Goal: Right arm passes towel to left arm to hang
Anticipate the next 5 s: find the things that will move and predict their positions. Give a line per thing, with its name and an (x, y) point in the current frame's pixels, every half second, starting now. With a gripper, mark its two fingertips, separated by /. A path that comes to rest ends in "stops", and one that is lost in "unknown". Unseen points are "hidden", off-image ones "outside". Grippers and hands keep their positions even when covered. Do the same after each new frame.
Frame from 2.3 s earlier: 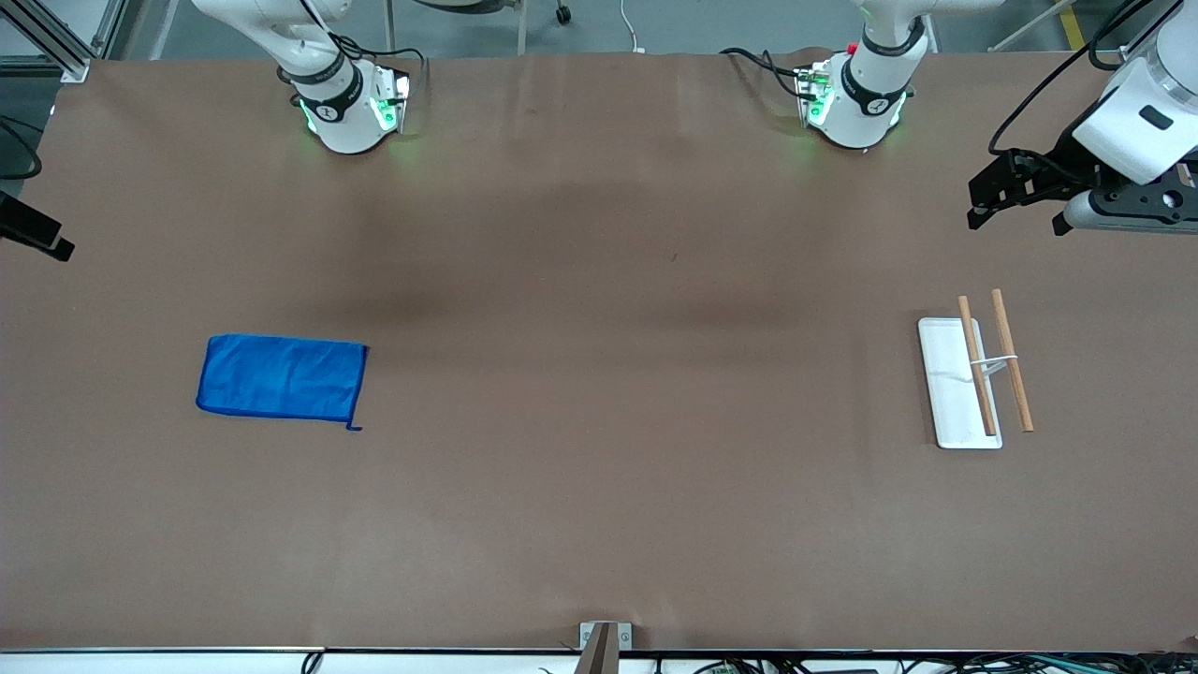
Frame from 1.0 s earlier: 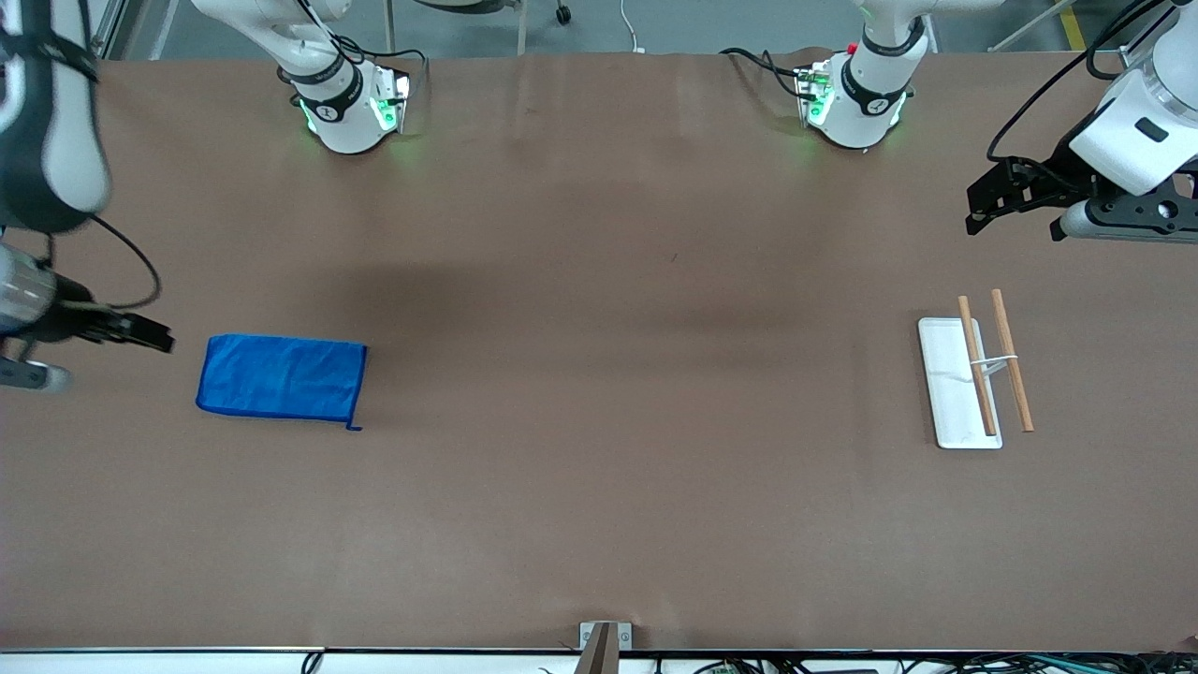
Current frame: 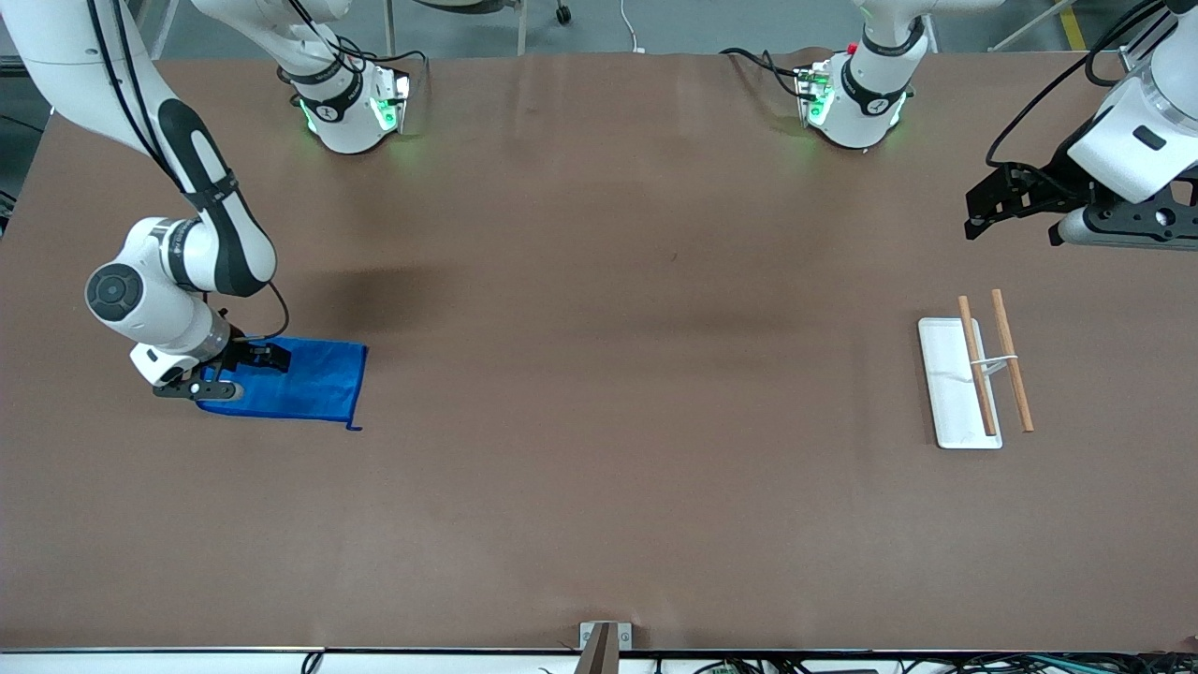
blue towel: (281, 378) (283, 377) (285, 377) (293, 367) (334, 342) (433, 315) (545, 265) (627, 202) (669, 173) (685, 165) (690, 165)
robot's left gripper: (971, 233)/(1047, 238) (969, 236)/(1045, 241) (971, 236)/(1047, 241) (972, 236)/(1048, 242) (964, 249)/(1041, 256) (942, 263)/(1019, 272) (838, 222)/(899, 245) (795, 185)/(829, 218) (751, 163)/(761, 194) (746, 166)/(738, 192) (732, 169)/(718, 193)
robot's right gripper: (231, 365)/(280, 366) (243, 366)/(287, 367) (265, 368)/(276, 368) (271, 352)/(273, 352) (300, 323)/(302, 323) (411, 297)/(413, 296) (547, 242)/(548, 241) (640, 170)/(641, 169) (678, 137)/(679, 136) (687, 136)/(688, 135) (689, 136)/(689, 135)

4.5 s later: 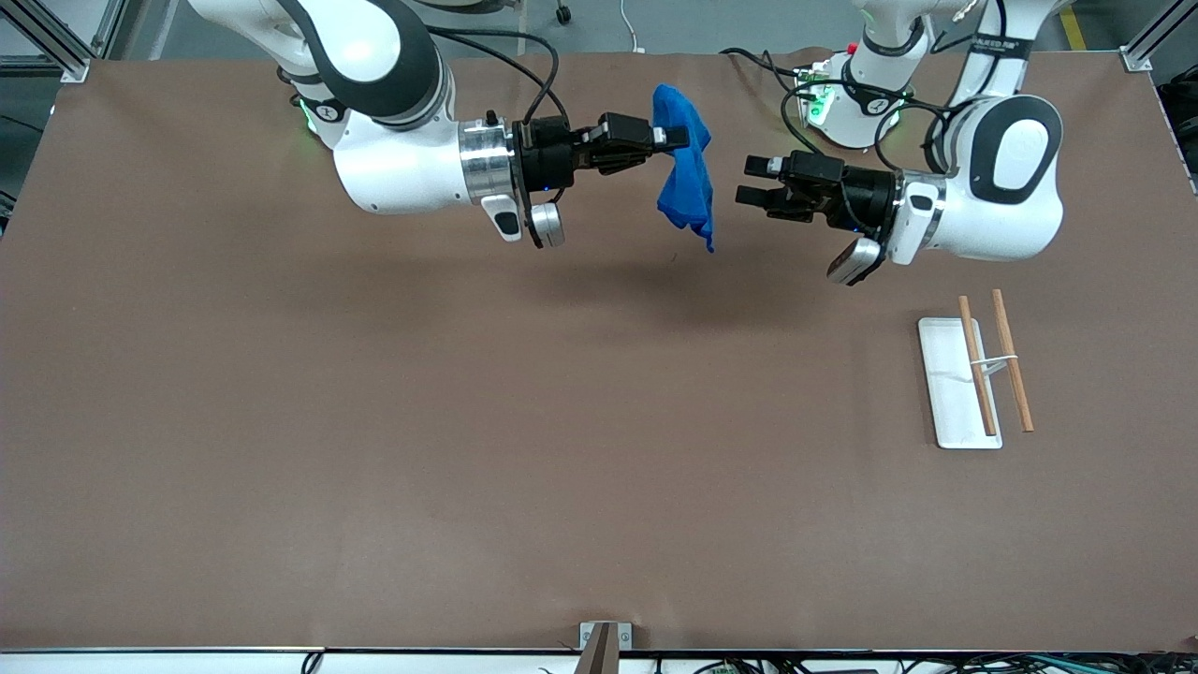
blue towel: (685, 165) (690, 165) (694, 166) (704, 172) (745, 216) (787, 260) (843, 315) (914, 368) (973, 392) (994, 383) (1013, 370)
robot's left gripper: (747, 166)/(737, 192) (731, 169)/(717, 193) (717, 176)/(707, 193) (720, 190)/(720, 191) (723, 191)/(723, 192) (761, 208)/(761, 209) (873, 277)/(874, 277) (956, 349)/(957, 349) (1038, 370)/(1040, 371) (1087, 354)/(1088, 354) (1107, 349)/(1109, 350)
robot's right gripper: (687, 136)/(688, 135) (689, 136)/(689, 135) (691, 134)/(692, 133) (691, 135)/(692, 134) (680, 152)/(684, 147) (545, 246)/(581, 227) (350, 316)/(401, 309) (178, 321)/(241, 326) (35, 249)/(106, 263) (1, 234)/(76, 248) outside/(74, 246)

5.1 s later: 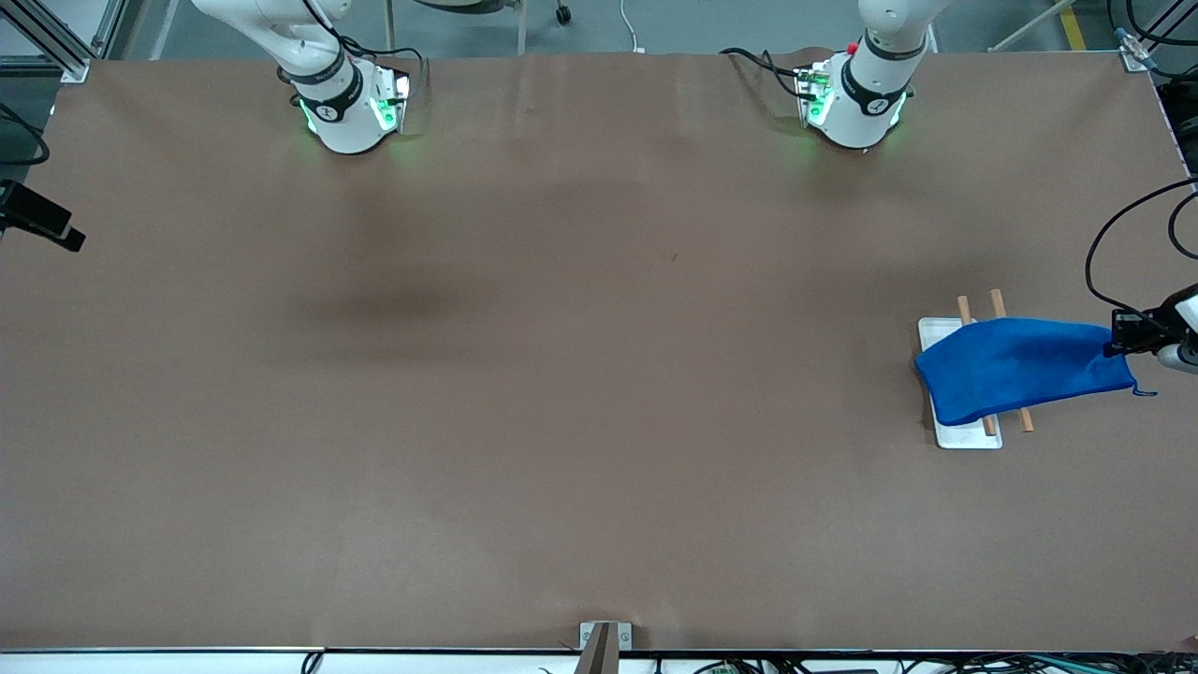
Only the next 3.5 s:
blue towel: (1018, 367) (1011, 367) (979, 369) stops
robot's left gripper: (1108, 352)/(1110, 352) (1091, 360)/(1096, 361) (1068, 363)/(1112, 376) (1048, 370)/(1112, 387) (1024, 324)/(1095, 340) (1021, 271)/(1098, 285) (1013, 237)/(1096, 254) (1002, 215)/(1082, 226)

